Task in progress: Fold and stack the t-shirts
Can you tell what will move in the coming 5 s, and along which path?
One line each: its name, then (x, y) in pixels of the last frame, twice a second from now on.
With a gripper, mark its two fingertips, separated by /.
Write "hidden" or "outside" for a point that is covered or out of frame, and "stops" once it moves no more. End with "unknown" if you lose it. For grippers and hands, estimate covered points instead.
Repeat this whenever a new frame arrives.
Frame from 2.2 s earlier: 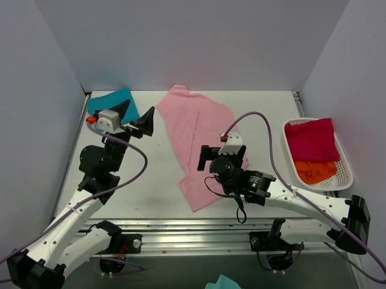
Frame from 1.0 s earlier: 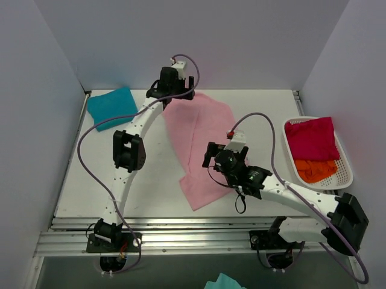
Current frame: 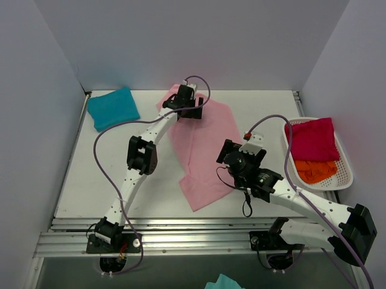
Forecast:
pink t-shirt: (203, 146) (203, 146) (203, 146) (204, 146) (204, 146) (204, 146) (204, 146) (204, 146) (198, 145) (182, 148) (180, 163)
robot's left gripper: (185, 114)/(201, 116) (191, 115)/(193, 115) (191, 117)/(191, 117) (164, 106)/(164, 106) (163, 127)/(163, 127) (164, 128)/(164, 128) (164, 127)/(164, 127) (165, 127)/(165, 127) (161, 130)/(161, 130) (110, 101)/(110, 101) (67, 125)/(67, 125)
robot's right gripper: (224, 150)/(245, 156) (224, 150)/(245, 157) (224, 152)/(245, 158) (188, 177)/(210, 175) (185, 207)/(206, 203) (186, 214)/(207, 210) (182, 209)/(203, 206) (189, 206)/(194, 205) (200, 201)/(200, 201) (257, 146)/(257, 146) (289, 116)/(289, 116)

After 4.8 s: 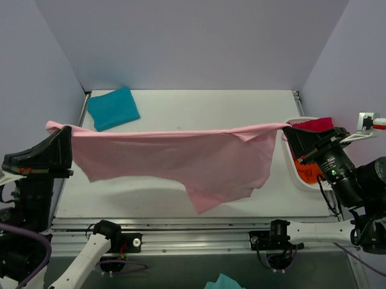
pink t-shirt: (183, 161) (175, 166) (188, 167) (194, 153) (194, 143) stops
robot's left gripper: (71, 121)/(71, 121) (91, 106)/(91, 106) (145, 94)/(145, 94) (157, 95)/(157, 95) (140, 99)/(151, 91) (119, 83)/(135, 72) (128, 144)/(143, 134) (126, 154)/(142, 143) (131, 163)/(147, 151) (124, 178)/(140, 165) (118, 150)/(137, 139)
robot's right gripper: (281, 126)/(281, 126) (287, 91)/(287, 91) (231, 87)/(231, 87) (223, 102)/(223, 102) (228, 79)/(243, 87) (233, 81)/(248, 92) (229, 115)/(244, 126) (234, 118)/(248, 130) (235, 112)/(247, 125) (248, 114)/(258, 127) (234, 104)/(249, 118)

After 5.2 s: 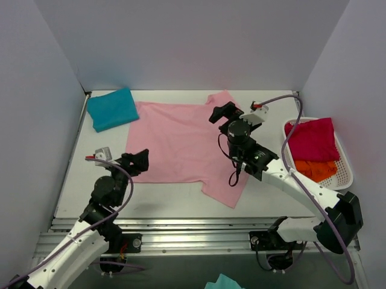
robot's left gripper: (132, 154)/(148, 149) (128, 168)/(145, 158) (128, 180)/(145, 171) (128, 179)/(145, 170) (127, 183)/(143, 173) (129, 189)/(142, 179) (131, 191)/(140, 182) (128, 192)/(137, 182) (131, 190)/(139, 182) (139, 188)/(140, 186) (137, 184)/(137, 184)
robot's right gripper: (216, 108)/(234, 119) (225, 177)/(243, 185) (228, 200)/(245, 209) (222, 196)/(237, 205) (227, 199)/(229, 200) (233, 191)/(233, 191) (239, 186)/(239, 186) (247, 180)/(247, 180) (253, 175)/(253, 175) stops

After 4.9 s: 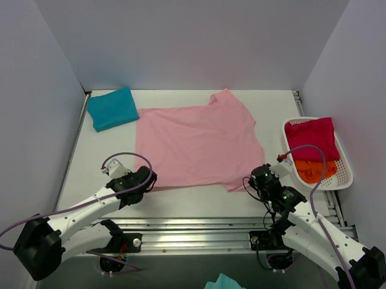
pink t-shirt: (200, 144) (198, 144) (194, 139) (195, 136) (195, 133) (195, 130) stops
robot's left gripper: (138, 184)/(138, 184) (135, 177)/(135, 177) (131, 159)/(131, 159) (137, 143)/(137, 143) (136, 140)/(136, 140) (131, 141)/(142, 130) (124, 143)/(135, 129) (120, 139)/(132, 125) stops
robot's right gripper: (252, 175)/(252, 175) (248, 169)/(248, 169) (238, 146)/(238, 146) (227, 131)/(227, 131) (236, 126)/(236, 126) (228, 122)/(236, 128) (235, 112)/(247, 123) (230, 133)/(230, 133) (230, 140)/(230, 140) (228, 141)/(228, 141) (228, 131)/(228, 131)

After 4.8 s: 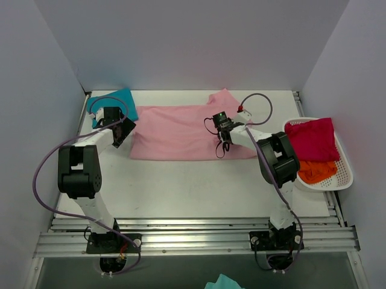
pink t-shirt: (195, 130) (194, 127) (193, 125) (193, 125) (194, 126) (194, 126) (194, 126) (194, 126) (196, 134) (196, 147) (197, 156)
robot's left gripper: (122, 141)/(133, 127) (118, 141)/(128, 127) (118, 142)/(129, 128) (119, 141)/(130, 127) (126, 143)/(138, 129) (135, 164)/(147, 150) (136, 157)/(147, 144) (142, 151)/(142, 151) (139, 158)/(139, 158) (139, 173)/(139, 173) (127, 188)/(139, 173)
robot's right gripper: (229, 135)/(229, 135) (224, 124)/(224, 124) (216, 115)/(217, 115) (215, 112)/(225, 120) (236, 124)/(247, 134) (244, 146)/(255, 158) (243, 135)/(252, 146) (246, 139)/(246, 139) (251, 153)/(251, 153) (256, 164)/(256, 164) (255, 164)/(264, 178)

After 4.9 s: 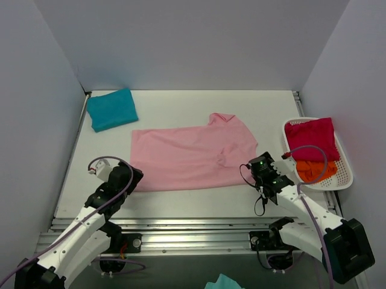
robot's left gripper: (128, 186)/(140, 171) (125, 173)/(138, 158) (124, 119)/(138, 106) (134, 115)/(148, 105) (134, 116)/(148, 106) (134, 116)/(149, 107) (134, 118)/(149, 108) (129, 128)/(143, 117) (129, 132)/(142, 122) (131, 134)/(143, 126) (136, 129)/(138, 128)
robot's right gripper: (253, 164)/(263, 177) (255, 145)/(266, 159) (239, 99)/(250, 110) (218, 100)/(230, 109) (219, 108)/(229, 117) (218, 108)/(228, 116) (224, 112)/(224, 112) stops

